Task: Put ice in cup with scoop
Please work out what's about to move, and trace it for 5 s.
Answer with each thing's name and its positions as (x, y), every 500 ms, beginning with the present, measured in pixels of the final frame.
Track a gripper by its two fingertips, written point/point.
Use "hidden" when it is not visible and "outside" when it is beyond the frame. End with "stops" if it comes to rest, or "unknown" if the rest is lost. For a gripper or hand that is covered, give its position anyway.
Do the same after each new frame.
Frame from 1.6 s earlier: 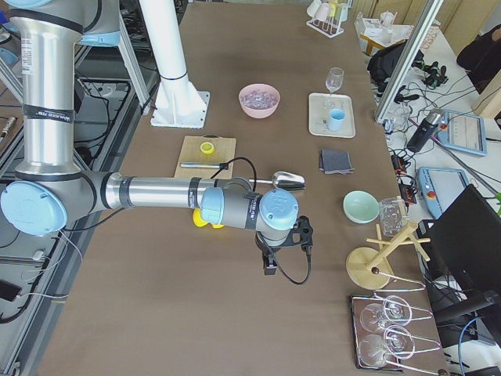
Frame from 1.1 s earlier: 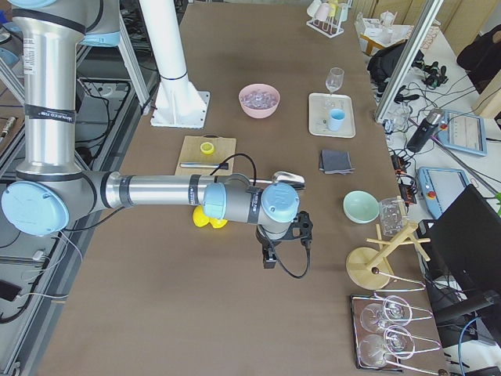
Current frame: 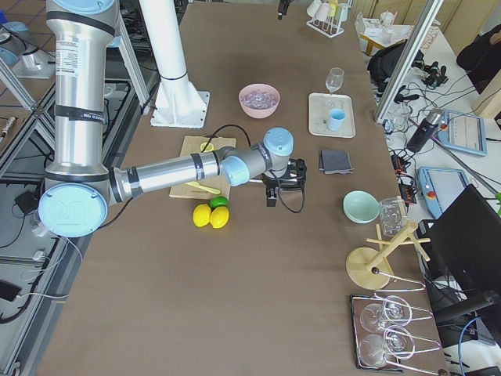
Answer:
metal scoop: (283, 181) (283, 181) (283, 181) (283, 181) (281, 177) (284, 165) (286, 157) (286, 151) (281, 139) (275, 128) (270, 117)
robot's left gripper: (284, 17)/(279, 21) (283, 37)/(274, 38) (274, 56)/(261, 54) (271, 61)/(256, 58) (275, 65)/(259, 64) (273, 72)/(257, 73) (273, 79)/(258, 81) (273, 87)/(257, 88) (273, 92)/(257, 92) (270, 96)/(254, 96) (267, 98)/(251, 96)
robot's right gripper: (269, 182)/(269, 204) (260, 168)/(263, 188) (260, 170)/(264, 188) (261, 174)/(263, 187) (258, 177)/(258, 181) (261, 167)/(261, 171) (266, 163)/(267, 167) (266, 160)/(269, 164) (267, 157)/(271, 160) (271, 142)/(275, 144) (257, 127)/(262, 129)

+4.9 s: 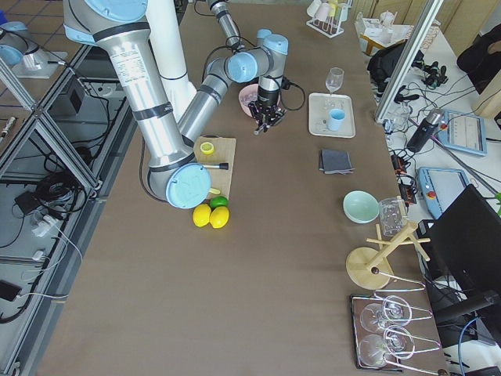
metal scoop: (271, 118) (265, 111) (259, 103) (253, 96) (253, 97) (253, 98) (254, 99) (256, 99) stops
robot's right gripper: (260, 130)/(265, 131) (248, 119)/(253, 121) (247, 107)/(251, 109) (244, 105)/(249, 106) (246, 105)/(250, 106) (246, 106)/(251, 108) (247, 108)/(252, 109) (249, 108)/(254, 109) (252, 106)/(256, 107) (254, 106)/(258, 107) (253, 110)/(258, 111)

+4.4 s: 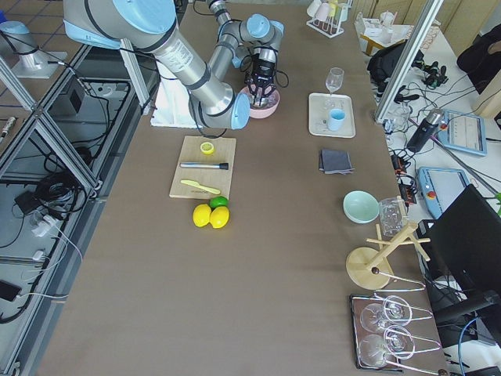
metal scoop: (260, 98) (259, 100) (258, 103) (258, 105) (257, 107) (257, 108) (256, 106) (257, 101) (258, 95) (266, 95) (278, 101)
robot's right gripper: (254, 105)/(258, 106) (254, 108)/(258, 109) (252, 114)/(257, 115) (252, 115)/(256, 116) (250, 116)/(254, 117) (250, 118)/(254, 119) (249, 117)/(253, 118) (248, 115)/(252, 116) (249, 108)/(253, 109) (257, 100)/(261, 101) (264, 101)/(268, 103)

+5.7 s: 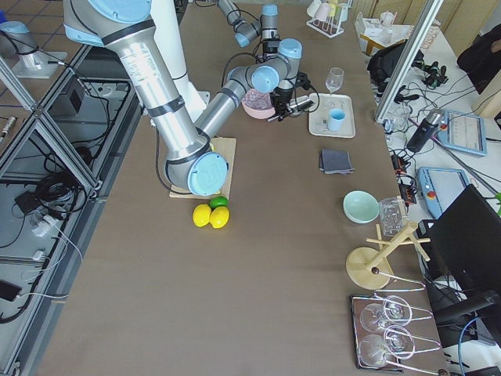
metal scoop: (296, 109) (305, 114) (310, 113) (313, 109) (315, 106) (315, 104) (317, 103) (319, 102) (318, 110) (316, 119) (306, 138)
robot's left gripper: (277, 78)/(261, 79) (283, 67)/(269, 70) (290, 59)/(278, 64) (296, 46)/(286, 54) (294, 34)/(285, 41) (288, 22)/(283, 28) (286, 11)/(283, 17) (280, 3)/(279, 9) outside/(277, 1) stops
robot's right gripper: (276, 117)/(279, 120) (283, 120)/(285, 123) (298, 114)/(300, 117) (301, 107)/(303, 110) (296, 103)/(297, 106) (298, 100)/(299, 104) (300, 99)/(302, 102) (301, 98)/(303, 101) (305, 102)/(306, 105) (295, 115)/(297, 118) (278, 140)/(279, 144)

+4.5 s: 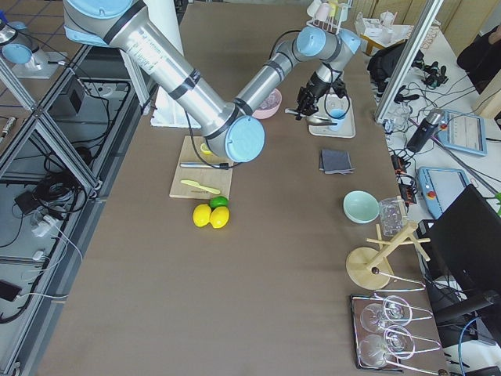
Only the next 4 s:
metal scoop: (315, 119) (306, 139) (297, 158) (289, 171) (281, 180) (278, 185) stops
robot's right gripper: (295, 116)/(297, 119) (278, 141)/(279, 145) (273, 160)/(273, 163) (262, 172)/(262, 176) (258, 178)/(258, 182) (259, 178)/(258, 184) (260, 175)/(260, 185) (280, 170)/(279, 188) (293, 193)/(298, 216)

